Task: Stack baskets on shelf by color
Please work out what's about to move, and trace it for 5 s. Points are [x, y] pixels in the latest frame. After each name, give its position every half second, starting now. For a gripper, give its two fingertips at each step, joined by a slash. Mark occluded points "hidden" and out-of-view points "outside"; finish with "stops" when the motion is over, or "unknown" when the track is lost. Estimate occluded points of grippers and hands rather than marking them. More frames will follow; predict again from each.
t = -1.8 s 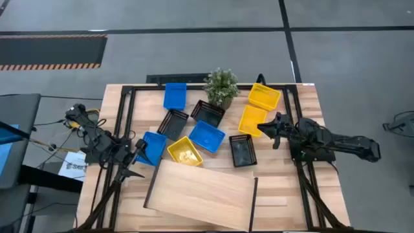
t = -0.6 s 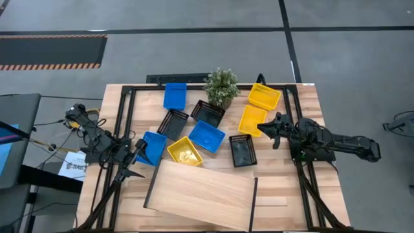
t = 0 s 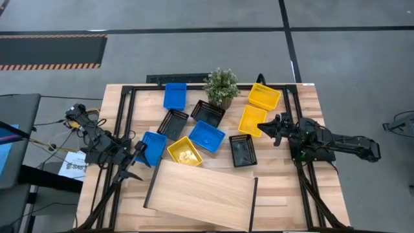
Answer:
robot's left gripper: [152, 168]/[144, 180] [155, 152]/[150, 164] [135, 103]/[138, 112] [119, 82]/[121, 85] [119, 76]/[119, 81] [133, 108]/[136, 112] [156, 122]/[163, 128] [211, 131]/[207, 145] [178, 112]/[180, 121] [146, 128]/[154, 131] [140, 135]/[149, 140]
robot's right gripper: [258, 126]/[258, 125] [258, 126]/[258, 124] [260, 122]/[260, 121] [272, 108]/[271, 107] [284, 92]/[284, 90] [265, 103]/[271, 101] [269, 118]/[275, 116] [271, 118]/[277, 115] [271, 121]/[276, 118] stops

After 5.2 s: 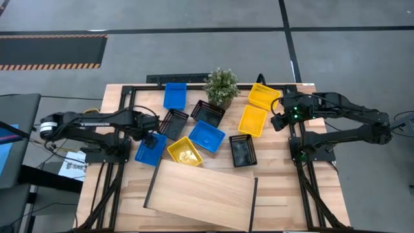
blue plastic basket: [151, 148] [148, 149] [146, 150] [147, 130] [176, 113] [193, 155] [182, 181] [184, 186] [191, 187] [201, 190] [211, 192]
robot's left gripper: [140, 137]/[149, 143] [144, 142]/[145, 143] [142, 138]/[142, 138] [141, 118]/[141, 118] [169, 104]/[169, 104] [193, 146]/[193, 146] [171, 173]/[171, 173] [161, 174]/[161, 174] [165, 176]/[165, 176] [192, 178]/[192, 178] [202, 181]/[202, 181]

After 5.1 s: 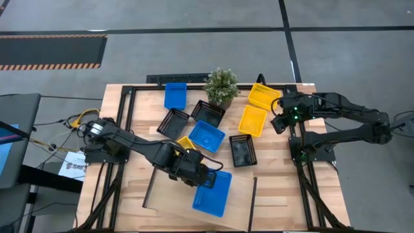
blue plastic basket: [213, 192] [223, 197] [220, 195] [216, 195] stops
robot's left gripper: [204, 181]/[204, 181] [213, 189]/[213, 189] [211, 184]/[211, 184] [205, 183]/[205, 183] [198, 186]/[203, 189] [189, 145]/[195, 148] [194, 118]/[203, 127] [190, 121]/[198, 128] [202, 127]/[204, 138] [201, 137]/[199, 148] [203, 139]/[201, 147]

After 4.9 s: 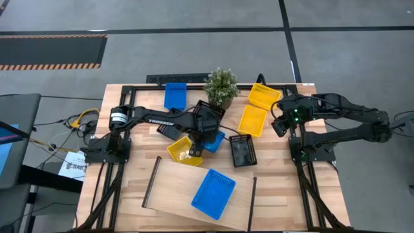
blue plastic basket: [207, 137] [208, 128] [210, 119] [215, 138] [212, 172] [211, 182] [210, 186] [209, 190] stops
robot's left gripper: [204, 138]/[201, 147] [203, 143]/[203, 143] [207, 132]/[207, 132] [206, 142]/[206, 142] [202, 170]/[202, 170] [200, 173]/[200, 173] [200, 179]/[200, 179] [201, 182]/[201, 182] [198, 185]/[198, 185] [202, 183]/[198, 181] [206, 178]/[199, 175]

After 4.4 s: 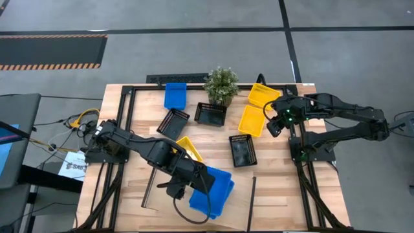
robot's left gripper: [201, 183]/[198, 181] [206, 177]/[200, 174] [207, 140]/[203, 148] [173, 77]/[177, 83] [158, 79]/[164, 80] [159, 89]/[165, 90] [164, 93]/[170, 93] [169, 97]/[175, 98] [166, 100]/[172, 100] [164, 104]/[170, 104] [168, 103]/[168, 103]

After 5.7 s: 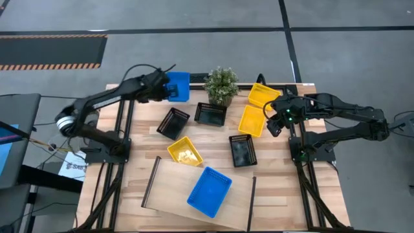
blue plastic basket: [177, 87] [193, 112] [209, 138] [214, 160] [211, 179] [210, 187] [210, 188] [211, 189] stops
robot's left gripper: [167, 95]/[167, 95] [176, 109]/[176, 109] [194, 142]/[194, 142] [199, 175]/[199, 175] [190, 186]/[190, 186] [192, 190]/[192, 190] [192, 190]/[192, 190] [193, 189]/[193, 189] [193, 192]/[193, 192] [195, 192]/[195, 192] [193, 190]/[198, 193]

